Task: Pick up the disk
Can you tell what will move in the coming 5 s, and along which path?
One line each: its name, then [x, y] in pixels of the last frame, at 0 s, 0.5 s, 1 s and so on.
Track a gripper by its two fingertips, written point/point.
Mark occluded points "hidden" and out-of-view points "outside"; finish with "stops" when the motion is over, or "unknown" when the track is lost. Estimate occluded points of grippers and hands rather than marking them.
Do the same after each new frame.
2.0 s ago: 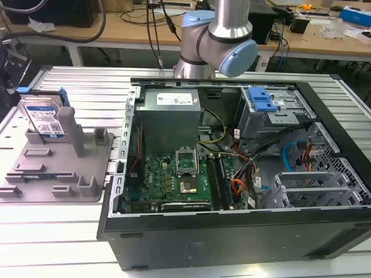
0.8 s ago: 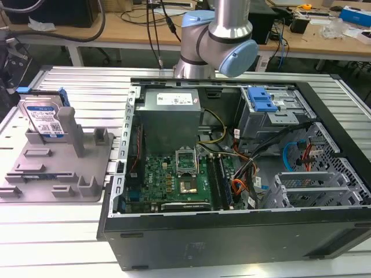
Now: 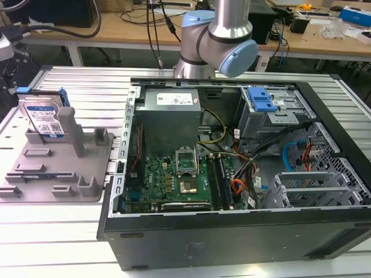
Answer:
gripper: outside outside outside outside outside [1, 101]/outside [6, 98]/outside [5, 99]/outside stops

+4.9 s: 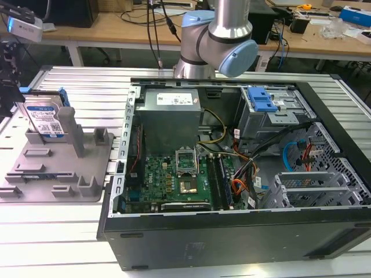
gripper: [3, 99]/outside [3, 100]/outside [3, 100]/outside [1, 94]/outside [2, 87]/outside [5, 80]/outside [7, 75]/outside [5, 75]/outside [6, 75]/outside [8, 76]/outside [10, 78]/outside

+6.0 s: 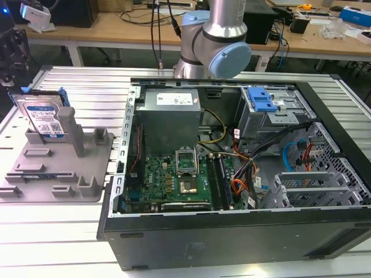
gripper: [12, 80]/[2, 91] [14, 81]/[4, 92] [15, 83]/[5, 94] [15, 84]/[5, 95] [15, 85]/[6, 96] [17, 87]/[7, 98] [18, 89]/[8, 100] [19, 91]/[10, 102] [20, 93]/[11, 104] stops

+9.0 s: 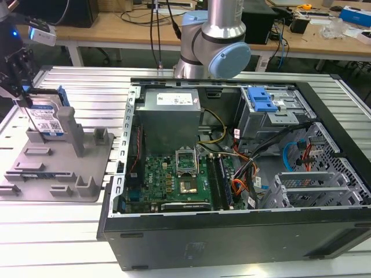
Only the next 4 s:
hard disk in blue caddy: [45, 112] [43, 108] [40, 99] [35, 89] [31, 78] [27, 68] [23, 59] [20, 50] [17, 41]
gripper: [19, 96]/[13, 104] [16, 91]/[10, 99] [12, 83]/[5, 90] [3, 67]/outside outside outside outside outside outside

